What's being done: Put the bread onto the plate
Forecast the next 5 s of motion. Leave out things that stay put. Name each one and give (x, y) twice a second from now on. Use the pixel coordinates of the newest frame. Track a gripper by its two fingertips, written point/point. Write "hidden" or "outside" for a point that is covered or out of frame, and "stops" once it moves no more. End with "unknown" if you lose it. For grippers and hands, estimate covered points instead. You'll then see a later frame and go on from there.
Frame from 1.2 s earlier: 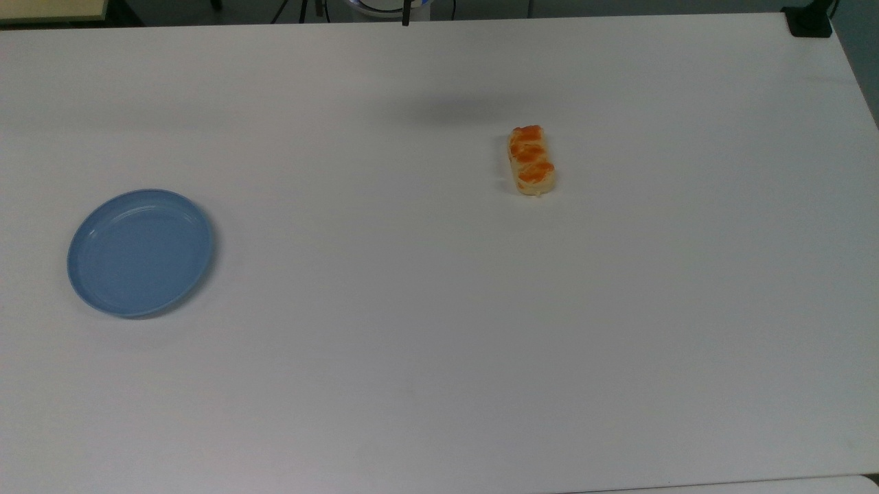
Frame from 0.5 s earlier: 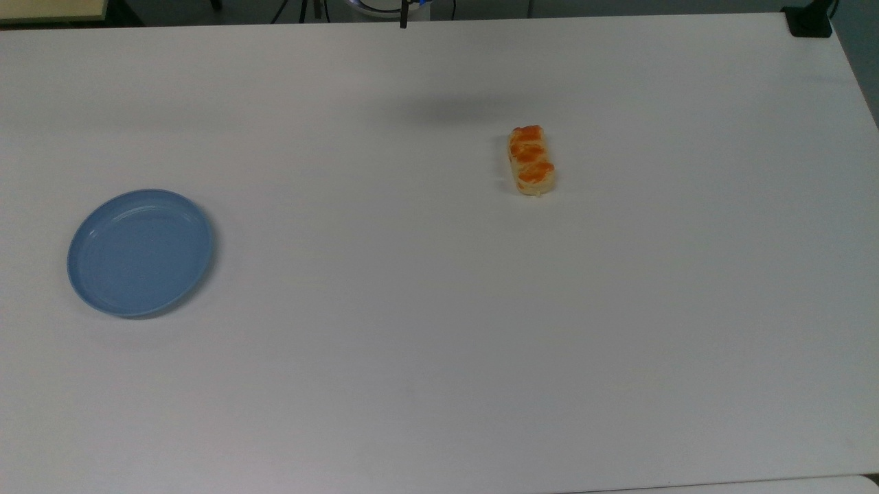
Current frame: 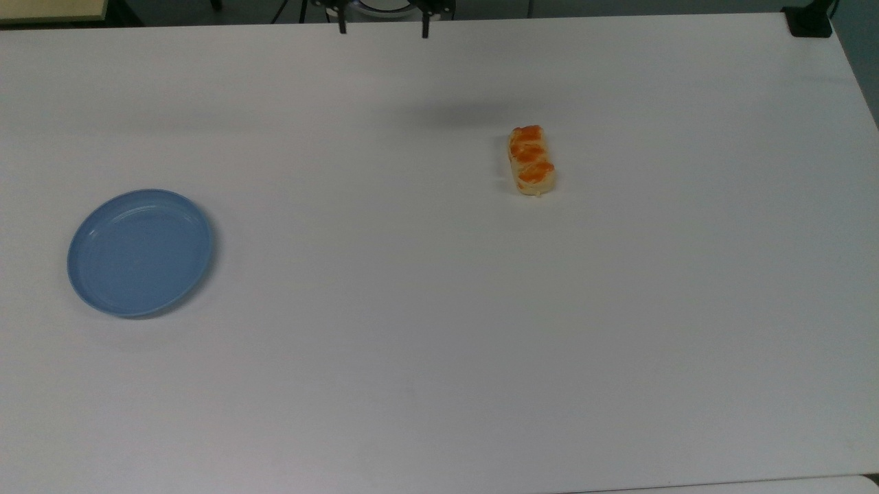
golden bread roll: (532, 161) (532, 161) (532, 161) (531, 162) (515, 169) (375, 197) (222, 220) (150, 239) (144, 246) (139, 252) (139, 252)
gripper: (348, 29)/(422, 33) (445, 90)/(510, 88) (498, 141)/(555, 138) (511, 161)/(561, 158) (509, 167)/(528, 166) (368, 196)/(384, 197) (206, 217)/(215, 217) (140, 236)/(150, 236) (131, 248)/(164, 246) (94, 240)/(164, 237) (191, 170)/(267, 176)

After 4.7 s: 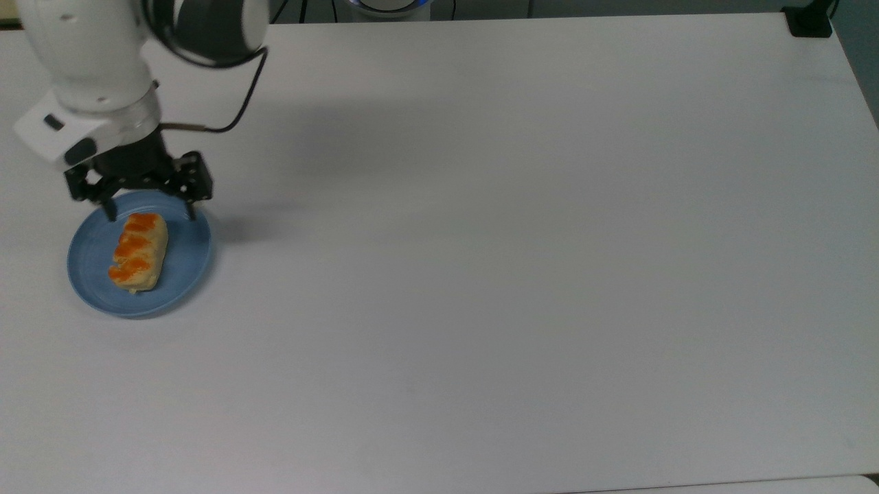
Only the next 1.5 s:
gripper: (112, 219)/(185, 218) (257, 123)/(333, 134) (313, 52)/(391, 64) (303, 52)/(380, 66)

